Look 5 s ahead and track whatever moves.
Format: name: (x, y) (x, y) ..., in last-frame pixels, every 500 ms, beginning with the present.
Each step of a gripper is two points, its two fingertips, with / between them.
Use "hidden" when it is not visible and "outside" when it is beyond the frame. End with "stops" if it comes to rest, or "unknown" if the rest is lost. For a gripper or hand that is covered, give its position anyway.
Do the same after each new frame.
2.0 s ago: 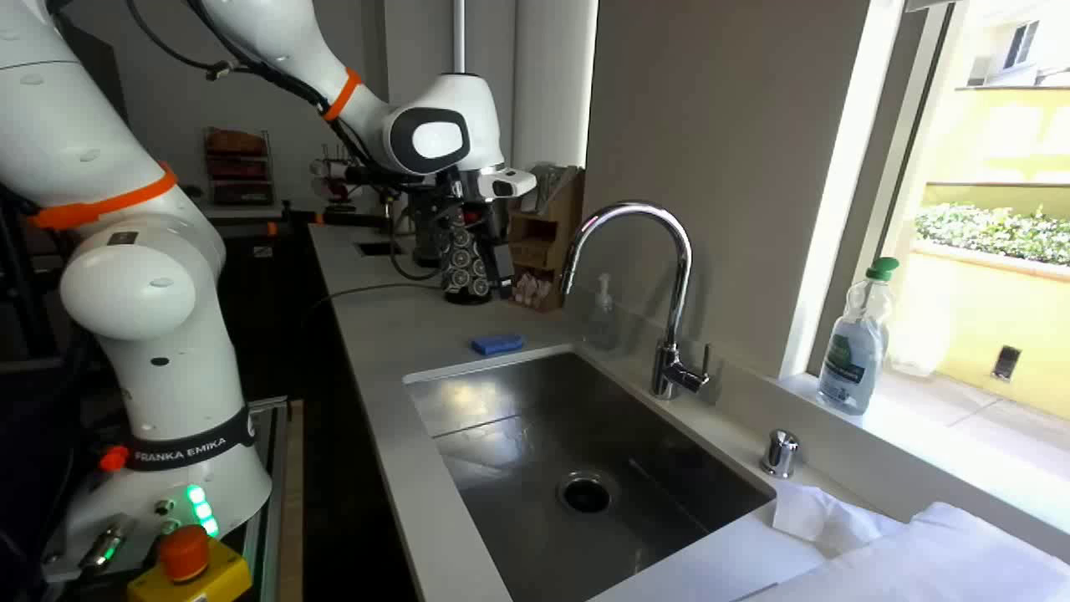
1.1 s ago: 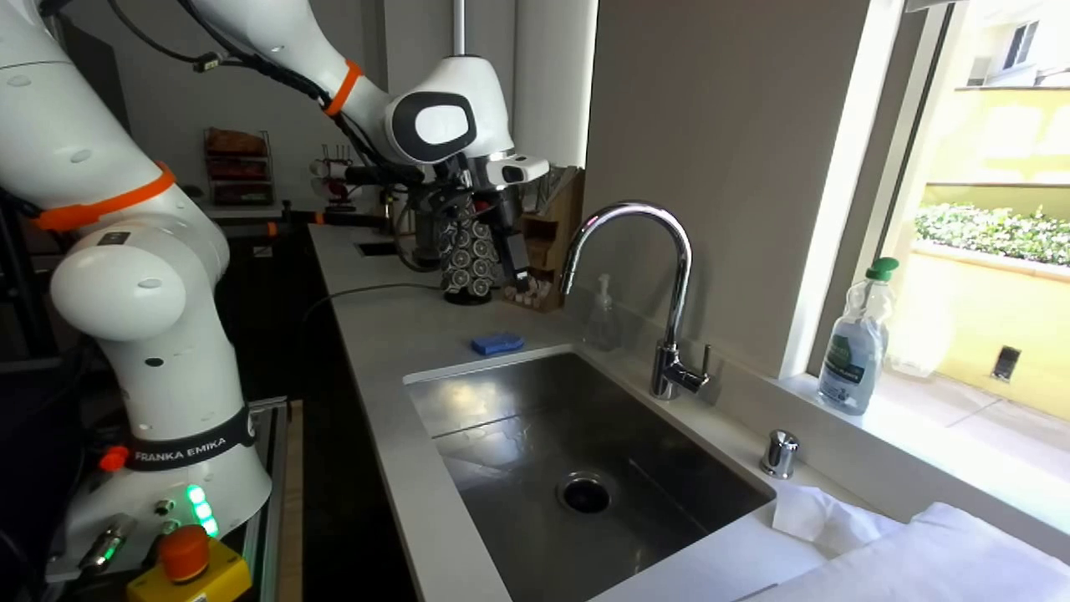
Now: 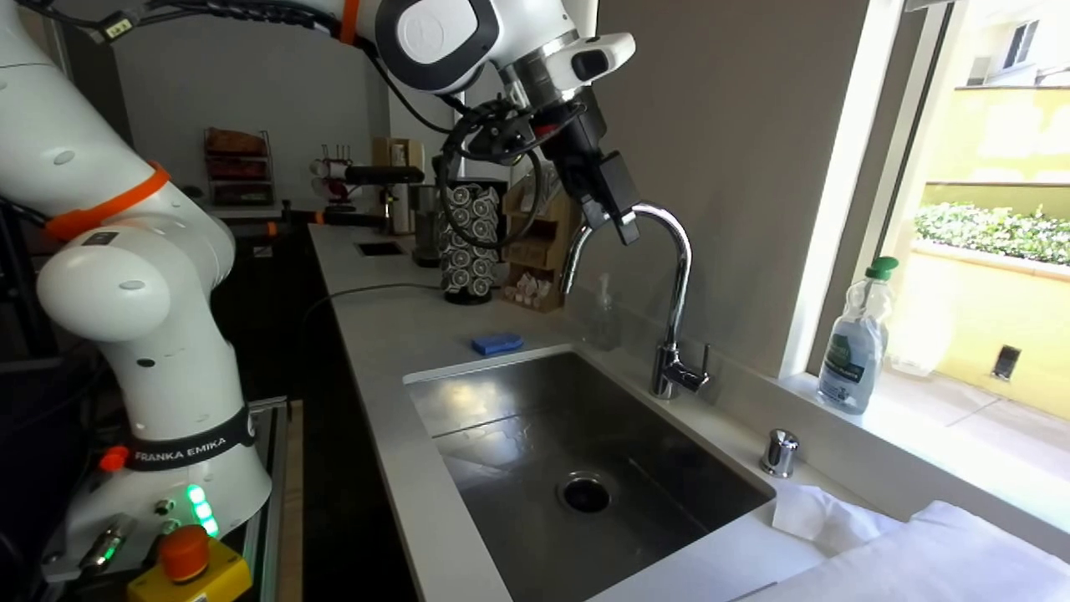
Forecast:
gripper: (632, 242)/(600, 228) (653, 266)/(623, 255) (723, 319)/(688, 299) (792, 380)/(733, 338) (856, 448)/(771, 384) (880, 461)/(787, 395) (888, 475)/(775, 411) (895, 555)/(765, 470) outside/(781, 530) outside/(815, 562) outside/(839, 580)

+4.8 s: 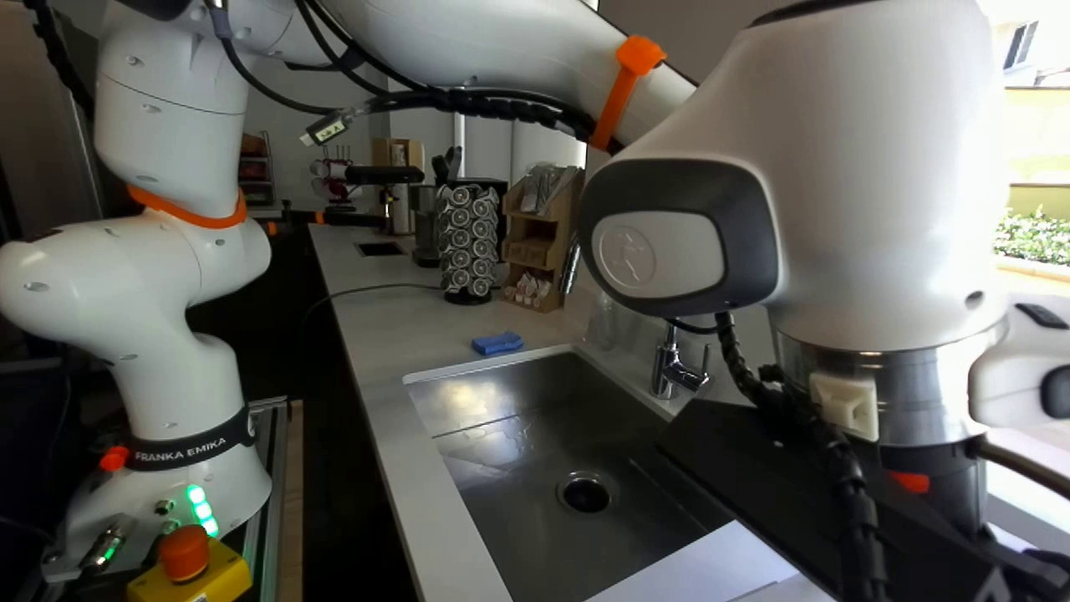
white fabric storage box: (903, 565) (903, 565) (903, 565) (903, 565) (903, 565) (903, 565) (903, 565) (903, 563) (903, 560) (896, 550) (880, 539)
gripper: outside/(833, 572) outside/(841, 589) outside/(842, 591) outside/(827, 591) outside/(805, 585) outside/(805, 584) outside/(810, 575) outside/(818, 577) outside/(799, 581) outside/(808, 596) (929, 569)/(825, 592)

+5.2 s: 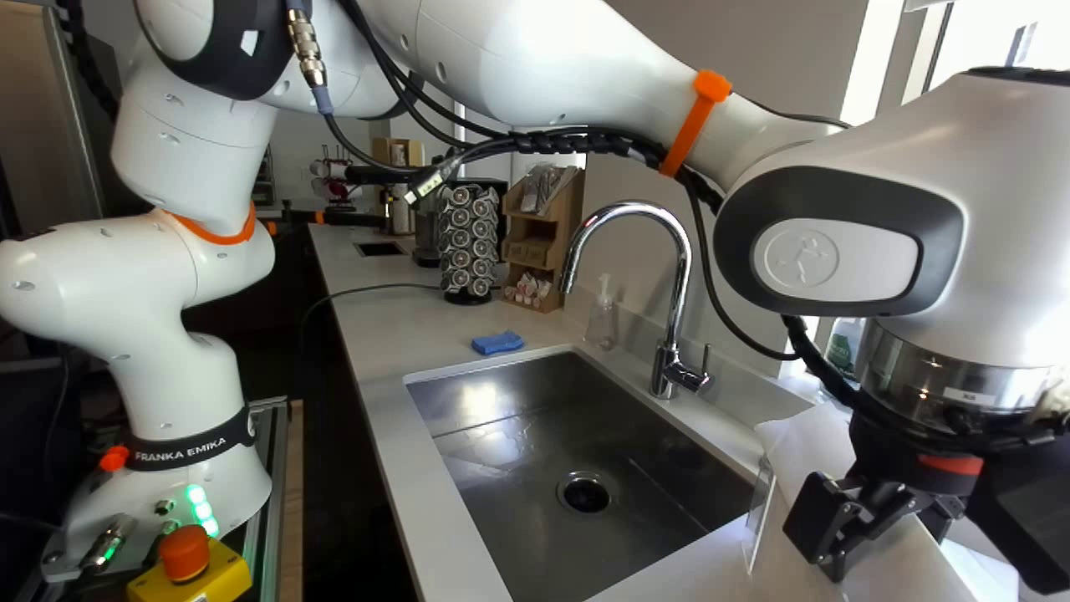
white fabric storage box: (873, 535) (854, 532) (846, 532) (838, 533) stops
gripper: (916, 548)/(827, 581) (901, 531)/(830, 575) (903, 532)/(831, 577) (886, 527)/(835, 584) (879, 514)/(866, 584) (879, 508)/(882, 582) (882, 505)/(888, 584) (891, 508)/(896, 589) (913, 489)/(918, 567) (933, 445)/(924, 511) (919, 410)/(865, 456)

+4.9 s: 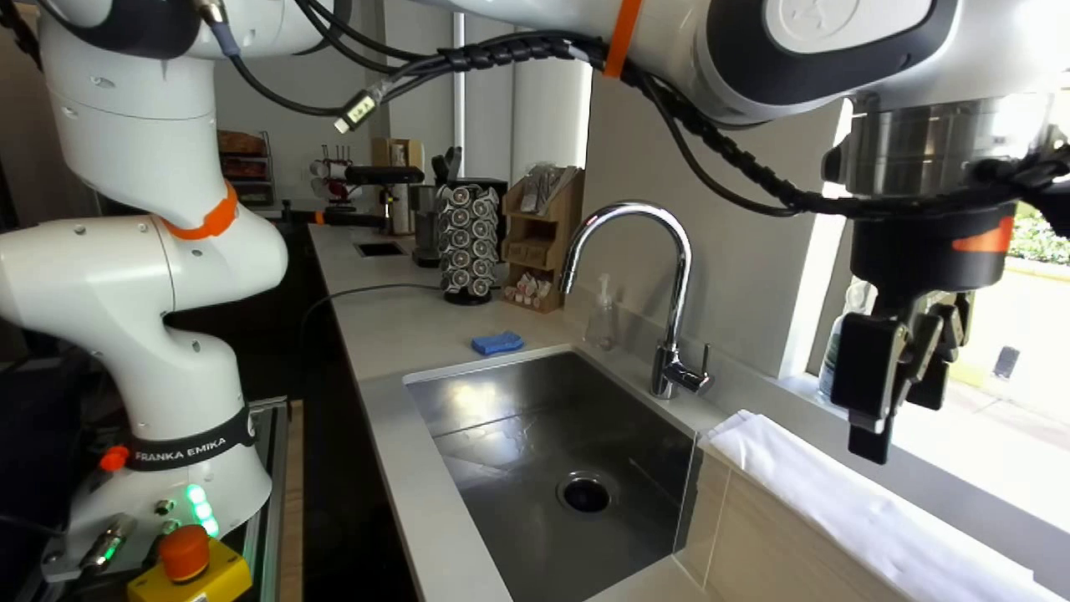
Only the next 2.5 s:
gripper: (923, 415)/(876, 464) (885, 386)/(792, 418) (851, 393)/(737, 420) (833, 388)/(721, 416) (846, 398)/(719, 404) (874, 416)/(737, 396)

